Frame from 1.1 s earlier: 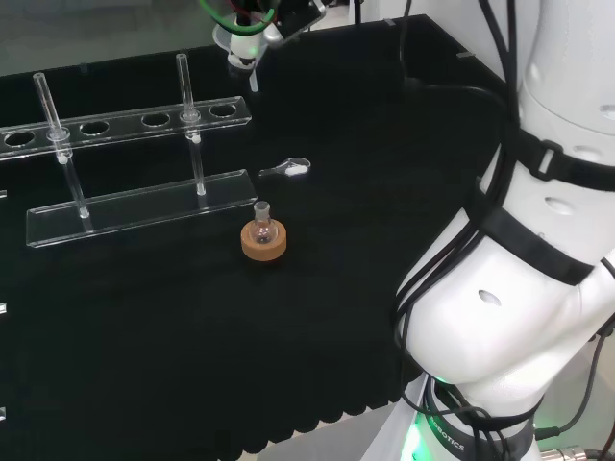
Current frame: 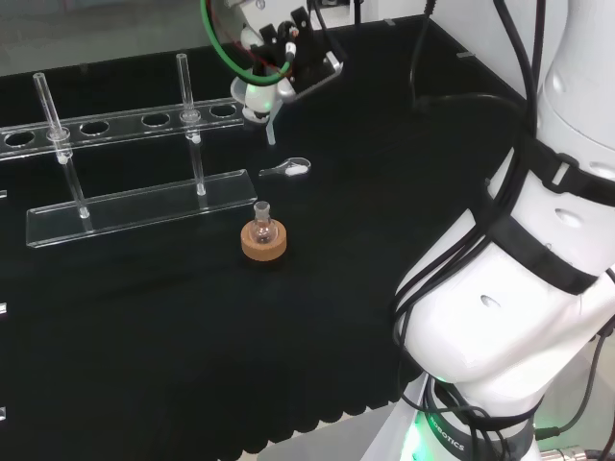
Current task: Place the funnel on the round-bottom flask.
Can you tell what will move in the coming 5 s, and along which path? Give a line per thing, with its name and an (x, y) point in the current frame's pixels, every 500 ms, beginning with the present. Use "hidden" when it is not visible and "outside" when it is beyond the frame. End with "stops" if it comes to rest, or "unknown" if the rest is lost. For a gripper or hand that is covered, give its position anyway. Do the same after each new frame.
translucent plastic funnel: (258, 103) (257, 130) (257, 144) (257, 153) (252, 159) (247, 165) (245, 170) (254, 172) (251, 174) (248, 181) (247, 184)
robot's hand: (262, 100) (259, 128) (259, 143) (259, 150) (255, 157) (248, 161) (246, 167) (253, 170) (252, 170) (249, 177) (245, 182)

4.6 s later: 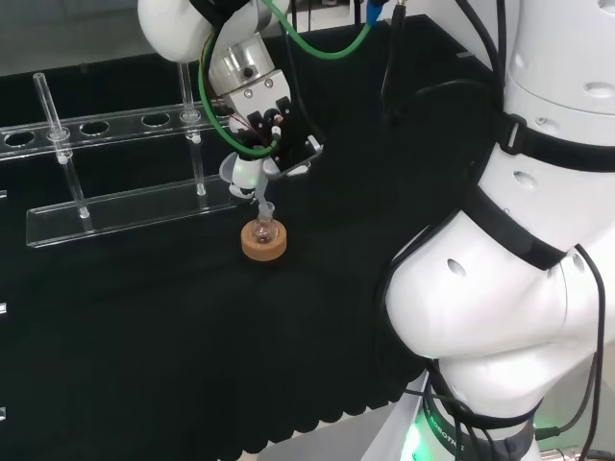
translucent plastic funnel: (248, 182) (247, 184) (246, 186) (246, 188) (251, 189) (253, 191) (253, 192) stops
robot's hand: (247, 179) (246, 182) (243, 185) (244, 186) (251, 187) (251, 189) (252, 189) (251, 188) (250, 183) (248, 177) (239, 161)

